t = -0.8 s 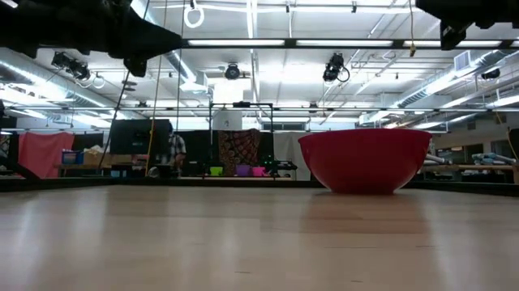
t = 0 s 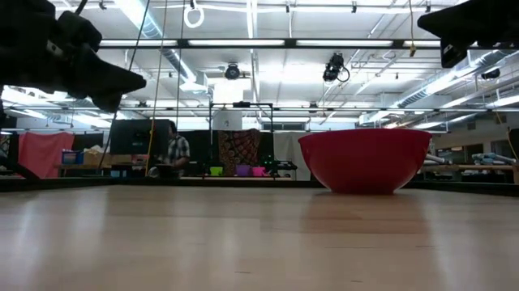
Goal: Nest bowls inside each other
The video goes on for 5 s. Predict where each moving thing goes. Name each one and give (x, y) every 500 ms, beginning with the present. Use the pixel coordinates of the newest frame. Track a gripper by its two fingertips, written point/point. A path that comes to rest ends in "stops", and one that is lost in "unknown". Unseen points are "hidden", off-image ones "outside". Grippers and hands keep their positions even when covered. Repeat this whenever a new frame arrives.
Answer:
robot's left gripper: (144, 81)/(141, 78) (150, 84)/(148, 82) (151, 79)/(149, 76) (127, 41)/(124, 38) (130, 58)/(127, 55) (128, 73)/(125, 70) stops
robot's right gripper: (419, 23)/(418, 24) (415, 34)/(415, 35) (399, 73)/(399, 73) (402, 64)/(401, 65) (400, 75)/(400, 76) (397, 84)/(397, 85) stops

